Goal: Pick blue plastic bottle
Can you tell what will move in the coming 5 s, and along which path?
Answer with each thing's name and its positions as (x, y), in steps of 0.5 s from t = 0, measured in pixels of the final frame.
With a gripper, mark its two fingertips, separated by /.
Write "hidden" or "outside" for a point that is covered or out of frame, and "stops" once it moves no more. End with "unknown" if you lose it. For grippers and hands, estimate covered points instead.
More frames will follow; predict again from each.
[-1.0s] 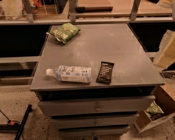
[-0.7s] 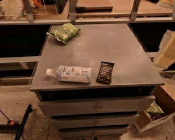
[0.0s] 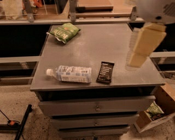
robot gripper: (132, 69)/(133, 45) (124, 69)/(124, 46) (124, 69)/(124, 46) (119, 72)/(119, 49) (113, 73)/(112, 50) (110, 72)/(108, 48) (104, 70)/(102, 46) (98, 68)/(97, 45) (89, 67)/(88, 44) (78, 74)/(77, 50) (73, 83)/(72, 57)

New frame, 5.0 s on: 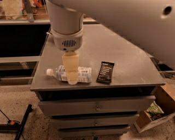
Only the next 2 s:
robot gripper: (73, 83)/(72, 57) (72, 88)/(71, 61) (70, 90)/(71, 63) (69, 85)/(70, 65) (69, 80)/(70, 67)

